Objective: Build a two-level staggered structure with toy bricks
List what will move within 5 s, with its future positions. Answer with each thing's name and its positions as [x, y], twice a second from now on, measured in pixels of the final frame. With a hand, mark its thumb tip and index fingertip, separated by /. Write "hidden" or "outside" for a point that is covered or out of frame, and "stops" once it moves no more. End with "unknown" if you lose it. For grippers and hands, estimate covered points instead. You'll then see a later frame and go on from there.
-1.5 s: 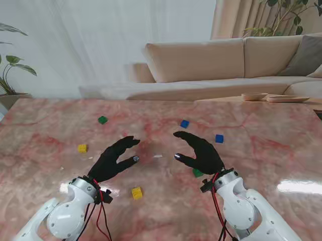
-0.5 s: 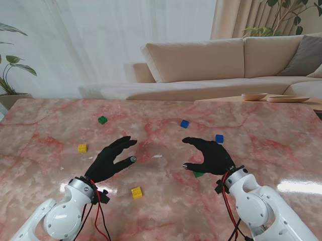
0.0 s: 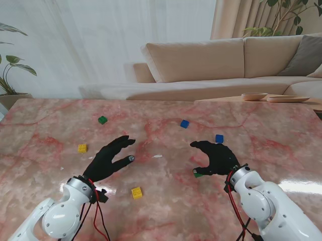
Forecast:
green toy brick: [198, 172] [198, 172] [198, 172] [198, 172] [198, 172] [193, 170] [177, 164] [166, 161] stops
left hand: [134, 158]/[135, 140] [133, 158]/[135, 141] [133, 159]/[134, 142] [132, 160]/[134, 143] [132, 160]/[133, 143] [132, 160]/[133, 143] [130, 160]/[132, 143] [129, 161]/[130, 144] stops
right hand: [193, 171]/[190, 145] [197, 173]/[193, 152] [200, 175]/[196, 160] [201, 176]/[197, 164] [199, 177]/[196, 166] [195, 175]/[192, 164] [179, 169]/[177, 158] [167, 166]/[166, 156] [165, 165]/[164, 154] [165, 165]/[165, 154] [164, 167]/[165, 150]

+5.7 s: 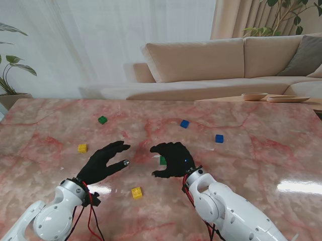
yellow toy brick: [137, 193] [137, 193] [137, 193] [137, 193] [137, 193] [137, 191] [140, 186] [155, 167] [171, 162] stops
left hand: [129, 162]/[130, 146] [127, 162]/[129, 145] [126, 161]/[127, 145] [123, 161]/[124, 144] [122, 161]/[124, 145] [121, 161]/[123, 145] [122, 162]/[124, 146] [125, 162]/[127, 146] [127, 162]/[128, 146] [127, 163]/[129, 147] [127, 164]/[129, 149]
right hand: [152, 174]/[150, 150] [141, 193]/[136, 171] [140, 199]/[134, 183] [141, 198]/[135, 186] [140, 198]/[136, 186] [140, 196]/[136, 185] [143, 191]/[140, 179] [157, 173]/[156, 161] [172, 167]/[172, 156] stops

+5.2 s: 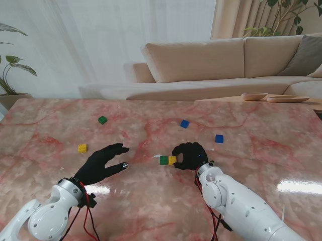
left hand: [127, 165]/[129, 149] [127, 165]/[128, 150] [126, 166]/[128, 151] [125, 166]/[127, 151] [125, 165]/[127, 150] [113, 170]/[116, 154] [99, 176]/[104, 158] [84, 182]/[94, 163] [64, 189]/[86, 170] [60, 195]/[84, 177] [62, 195]/[84, 177]
right hand: [174, 165]/[174, 155] [173, 164]/[173, 154] [173, 165]/[172, 155] [172, 164]/[171, 154] [171, 167]/[171, 149] [173, 167]/[174, 147] [175, 166]/[177, 144] [176, 166]/[178, 143] [173, 167]/[175, 143] stops

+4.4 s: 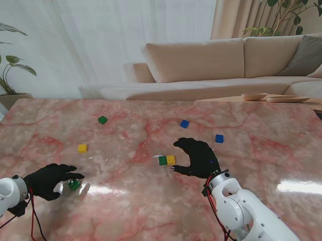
green toy brick: [74, 185] [74, 185] [74, 185] [74, 185] [74, 185] [75, 184] [87, 178] [112, 168] [133, 164] [145, 163] [152, 162]
left hand: [60, 195]/[84, 177] [62, 195]/[84, 177] [64, 195]/[84, 177] [66, 192]/[81, 177] [68, 190]/[78, 179] [70, 188]/[79, 179] [83, 183]/[90, 173] [110, 173]/[113, 163] [132, 170]/[134, 159] [145, 168]/[147, 157] [151, 167]/[153, 156]
right hand: [171, 168]/[174, 144] [170, 169]/[173, 145] [170, 170]/[173, 146] [171, 170]/[173, 147] [171, 171]/[173, 147] [172, 170]/[174, 147] [173, 170]/[175, 146] [176, 168]/[178, 145] [178, 167]/[181, 144] [180, 167]/[183, 144] [181, 167]/[184, 144]

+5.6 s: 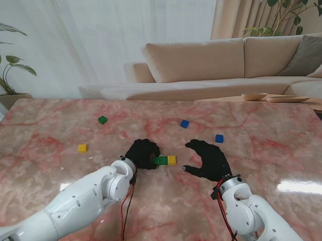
left hand: [156, 167]/[157, 155] [156, 167]/[158, 155] [156, 166]/[158, 155] [156, 166]/[158, 155] [156, 166]/[158, 155] [157, 166]/[159, 155] [159, 164]/[160, 143] [158, 160]/[156, 132] [143, 159]/[139, 135] [136, 159]/[132, 137] [136, 159]/[133, 137]
right hand: [182, 168]/[185, 145] [182, 169]/[185, 146] [182, 169]/[185, 146] [182, 169]/[185, 146] [182, 169]/[184, 146] [182, 169]/[184, 146] [181, 168]/[184, 145] [182, 167]/[184, 144] [185, 163]/[187, 140] [197, 151]/[200, 128] [211, 144]/[214, 121]

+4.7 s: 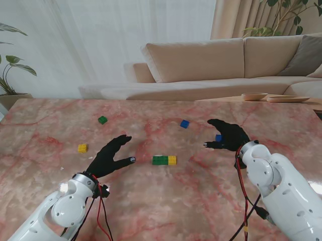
blue toy brick: [219, 139] [219, 139] [219, 139] [219, 138] [219, 138] [216, 141] [208, 146] [195, 154] [185, 160] stops
right hand: [204, 145]/[207, 122] [215, 144]/[218, 120] [218, 145]/[220, 123] [218, 145]/[220, 128] [219, 143]/[219, 133] [216, 146]/[215, 135] [207, 151]/[207, 140] [194, 159]/[194, 148] [185, 165]/[184, 154] stops

